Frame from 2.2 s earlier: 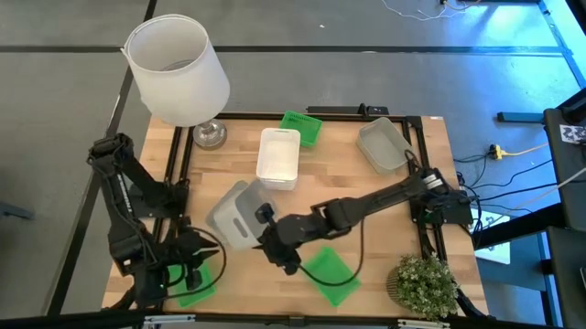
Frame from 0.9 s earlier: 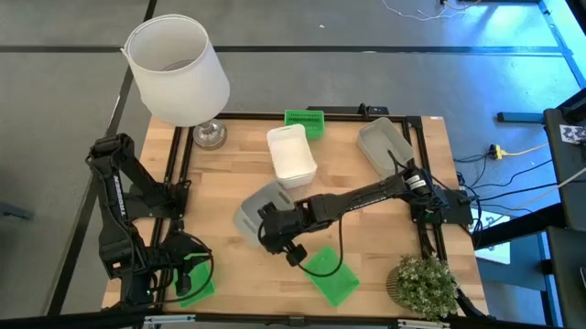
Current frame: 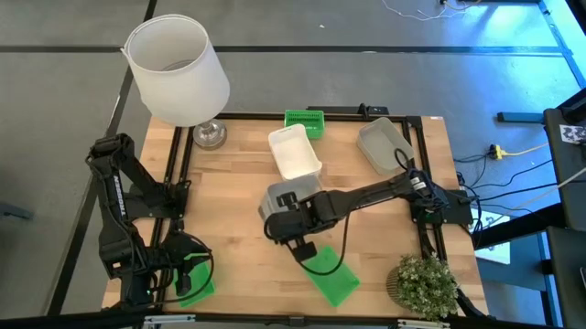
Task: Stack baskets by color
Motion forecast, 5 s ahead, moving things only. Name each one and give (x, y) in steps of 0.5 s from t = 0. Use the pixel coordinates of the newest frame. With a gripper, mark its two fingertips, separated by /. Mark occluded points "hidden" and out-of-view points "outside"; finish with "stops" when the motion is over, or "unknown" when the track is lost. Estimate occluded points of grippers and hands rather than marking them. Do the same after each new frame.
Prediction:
stack of white baskets: (295, 155) (295, 155) (295, 154) (295, 154) (295, 154) (295, 154) (295, 154) (295, 154) (278, 160) (265, 165) (264, 165)
robot's left gripper: (212, 252)/(213, 257) (212, 252)/(213, 257) (212, 253)/(213, 257) (213, 252)/(213, 256) (218, 239)/(219, 244) (224, 230)/(226, 234) stops
robot's right gripper: (284, 230)/(284, 230) (290, 227)/(290, 227) (288, 231)/(285, 225) (307, 218)/(307, 210) (340, 184)/(344, 176) (364, 165)/(371, 162) (323, 135)/(329, 132) (320, 146)/(326, 143) (301, 160)/(305, 157) (288, 164)/(291, 159) (327, 155)/(333, 151)

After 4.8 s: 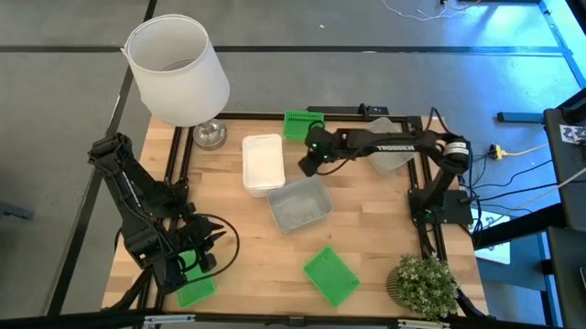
gray basket: (385, 146) (385, 146) (386, 146) (383, 146) (373, 145) (353, 155) (329, 174) (305, 193) (301, 197) stops
robot's right gripper: (309, 157)/(314, 153) (345, 147)/(351, 144) (365, 151)/(372, 148) (361, 157)/(364, 156) (360, 161)/(360, 161) (344, 168)/(344, 168) (322, 195)/(322, 195) (300, 214)/(300, 214) (303, 218)/(303, 218) (309, 224)/(309, 223) (310, 222)/(308, 218)

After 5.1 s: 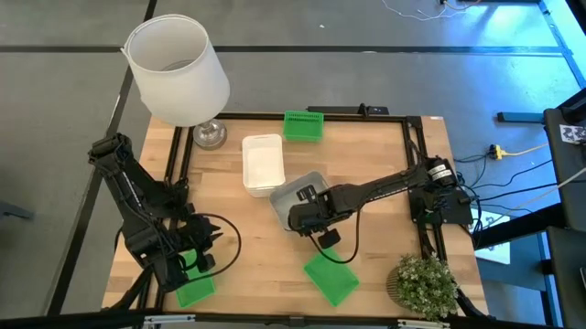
gray basket: (300, 204) (301, 202) (302, 201) (319, 190) (342, 173) (350, 167) stops
gray basket: (300, 206) (301, 205) (302, 204) (319, 193) (342, 176) (349, 170) stops
gray basket: (301, 199) (302, 199) (302, 199) (319, 188) (343, 170) (351, 164) stops
robot's right gripper: (310, 222)/(308, 217) (279, 241)/(276, 235) (266, 235)/(266, 233) (278, 213)/(278, 213) (313, 188)/(313, 188) (320, 199)/(320, 199) (314, 237)/(313, 237) (314, 240)/(313, 238) (314, 249)/(314, 247) (316, 258)/(312, 252) (322, 260)/(319, 254)

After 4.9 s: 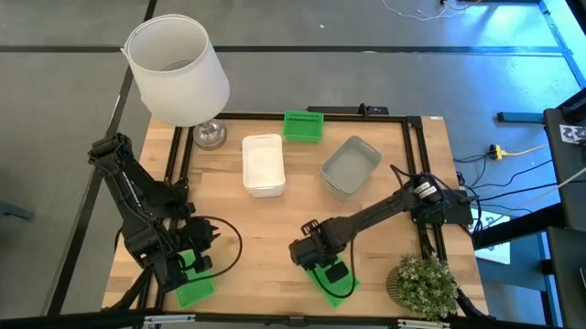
green basket: (331, 276) (322, 278) (300, 233) (281, 180) (299, 120) (300, 99) (303, 116) (302, 123) (300, 126) stops
robot's left gripper: (219, 229)/(220, 233) (219, 229)/(220, 233) (218, 230)/(220, 234) (229, 215)/(230, 220) (230, 211)/(232, 215) (233, 198)/(235, 202) stops
robot's right gripper: (321, 260)/(318, 254) (315, 255)/(315, 254) (300, 232)/(300, 232) (307, 171)/(307, 171) (328, 110)/(328, 110) (321, 99)/(321, 99) (318, 115)/(318, 115) (318, 123)/(319, 123) stops

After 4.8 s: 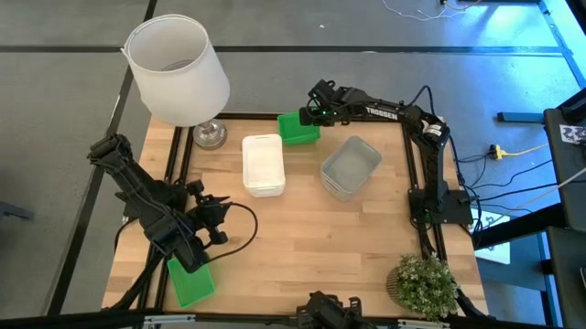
green basket: (191, 279) (191, 279) (191, 279) (191, 279) (191, 279) (191, 280) (191, 284) (191, 284) (191, 284) (209, 278) (231, 270)
robot's left gripper: (230, 196)/(232, 200) (230, 196)/(232, 200) (211, 222)/(212, 226) (189, 243)/(190, 247) (187, 244)/(189, 247) (191, 242)/(194, 247) (188, 245)/(191, 250) (191, 248)/(194, 254) (195, 253)/(197, 258) (199, 256)/(201, 261) (210, 260)/(211, 261)
robot's right gripper: (314, 123)/(317, 123) (311, 116)/(314, 116) (288, 142)/(290, 138) (275, 210)/(275, 204) (284, 250)/(283, 244) (287, 258)/(286, 252) (287, 257)/(285, 251) (285, 252)/(284, 246) (285, 252)/(284, 246) (286, 253)/(284, 247) (294, 254)/(292, 248)

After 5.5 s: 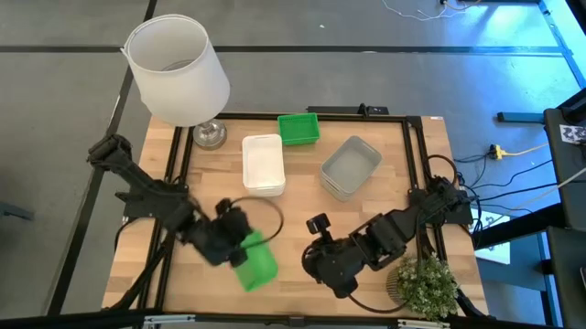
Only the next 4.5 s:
green basket: (253, 261) (284, 176) (287, 152) (281, 150) (279, 154) (284, 159) (283, 162) (281, 166) (281, 160) (285, 125)
robot's left gripper: (254, 234)/(254, 234) (280, 150)/(280, 150) (279, 125)/(279, 125) (271, 123)/(271, 123) (270, 130)/(270, 130) (273, 138)/(273, 138) (272, 142)/(272, 142) (272, 142)/(275, 147) (264, 149)/(268, 156) (243, 171)/(248, 177)
robot's right gripper: (311, 261)/(308, 256) (318, 259)/(317, 253) (310, 232)/(311, 227) (307, 185)/(310, 180) (305, 174)/(307, 170) (304, 167)/(307, 163) (305, 165)/(305, 164) (305, 165)/(305, 165) (306, 161)/(306, 160) (307, 124)/(307, 124)

